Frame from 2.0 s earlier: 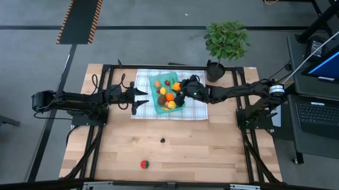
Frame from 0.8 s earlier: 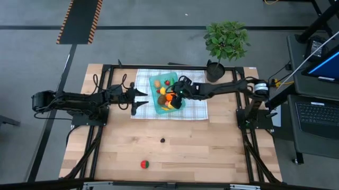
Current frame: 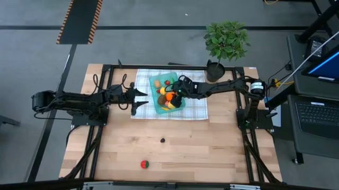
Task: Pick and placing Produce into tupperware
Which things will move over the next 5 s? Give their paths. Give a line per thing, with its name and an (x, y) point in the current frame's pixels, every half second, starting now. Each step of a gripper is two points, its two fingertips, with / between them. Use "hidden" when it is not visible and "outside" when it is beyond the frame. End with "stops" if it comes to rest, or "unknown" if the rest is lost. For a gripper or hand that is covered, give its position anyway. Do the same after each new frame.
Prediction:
robot's left gripper: (148, 95)/(149, 102) (148, 95)/(149, 102) (148, 96)/(149, 102) (149, 100)/(148, 106) (147, 113)/(144, 119) (147, 113)/(144, 118) (147, 116)/(144, 122) (145, 128)/(142, 135) (136, 142)/(133, 149) (138, 157)/(137, 165) (143, 164)/(143, 172)
robot's right gripper: (173, 94)/(177, 88) (171, 94)/(176, 86) (169, 95)/(174, 87) (168, 101)/(172, 92) (172, 111)/(173, 101) (172, 111)/(173, 100) (172, 112)/(173, 101) (173, 118)/(172, 107) (175, 130)/(173, 118) (178, 140)/(175, 128) (181, 148)/(177, 136)

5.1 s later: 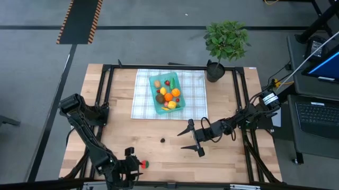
robot's left gripper: (143, 165)/(143, 173) (143, 163)/(143, 173) (144, 161)/(144, 172) (143, 159)/(144, 169) (142, 158)/(144, 167) (143, 158)/(144, 167) (145, 158)/(146, 167) (149, 158)/(150, 167) (148, 156)/(150, 166) stops

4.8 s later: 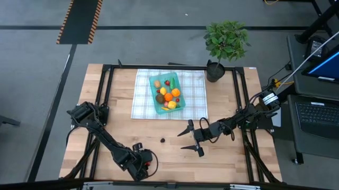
large red strawberry: (147, 164) (145, 160) (146, 152) (148, 143) (149, 134) (154, 115) (156, 105) (157, 101) (156, 101) (156, 101) (159, 104)
robot's left gripper: (148, 158)/(149, 164) (148, 155)/(149, 162) (143, 142)/(143, 149) (148, 143)/(147, 150) (153, 132)/(152, 138) (157, 112)/(158, 117) (159, 101)/(160, 107) (160, 99)/(161, 104) (158, 99)/(158, 104) (159, 98)/(159, 104) (163, 103)/(163, 108)
robot's right gripper: (181, 149)/(177, 137) (181, 149)/(178, 137) (190, 148)/(186, 137) (192, 148)/(187, 137) (188, 139)/(186, 127) (185, 129)/(186, 117) (185, 124)/(186, 113) stops

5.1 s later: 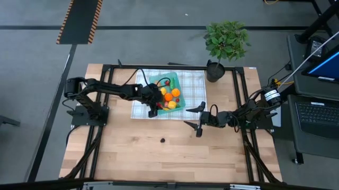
robot's left gripper: (162, 103)/(162, 108) (162, 104)/(163, 109) (162, 103)/(163, 108) (163, 103)/(163, 108) (163, 104)/(163, 109) (163, 103)/(163, 110) (166, 102)/(165, 109) (154, 109)/(153, 117) (145, 123)/(142, 131) stops
robot's right gripper: (184, 122)/(186, 111) (184, 122)/(186, 111) (184, 122)/(186, 111) (184, 122)/(186, 111) (184, 122)/(186, 111) (184, 122)/(186, 111) (184, 122)/(185, 111) (183, 124)/(184, 113) (170, 125)/(172, 114) (169, 135)/(169, 123) (176, 139)/(176, 129)

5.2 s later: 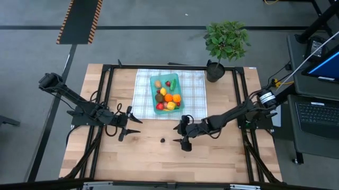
blackberry: (163, 140) (163, 140) (163, 140) (163, 140) (163, 140) (163, 138) (166, 128) (173, 119) (178, 116) (180, 108) (182, 102)
robot's left gripper: (143, 124)/(141, 132) (143, 124)/(141, 132) (143, 124)/(141, 132) (143, 124)/(141, 132) (143, 124)/(141, 132) (143, 124)/(141, 132) (143, 124)/(141, 132) (143, 123)/(141, 131) (144, 119)/(143, 127) (145, 112)/(145, 120) (145, 103)/(146, 111)
robot's right gripper: (174, 141)/(174, 130) (168, 143)/(168, 132) (163, 147)/(162, 136) (162, 144)/(161, 136) (162, 142)/(162, 136) (162, 140)/(162, 136) (166, 129)/(166, 126) (171, 120)/(172, 117) (175, 117)/(175, 114) (178, 110)/(179, 107) (180, 103)/(181, 100)

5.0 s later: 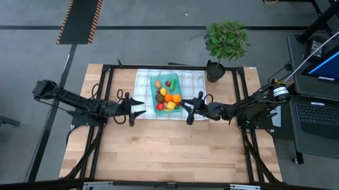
blackberry: (182, 102) (178, 97) (176, 87) (174, 88) (171, 89) (167, 87) (167, 97) (167, 101) (167, 104) stops
robot's left gripper: (145, 103)/(146, 111) (145, 103)/(146, 110) (144, 104)/(146, 111) (144, 104)/(146, 111) (144, 104)/(146, 111) (144, 104)/(146, 111) (144, 104)/(146, 111) (144, 104)/(146, 111) (144, 107)/(144, 115) (136, 110)/(134, 118) (135, 102)/(135, 111)
robot's right gripper: (180, 103)/(181, 100) (176, 97)/(177, 94) (174, 88)/(176, 85) (174, 93)/(176, 90) (171, 96)/(172, 93) (167, 95)/(168, 92) (166, 99)/(167, 96) (165, 102)/(167, 98) (166, 101)/(168, 97) (185, 114)/(185, 109) (198, 112)/(198, 106)

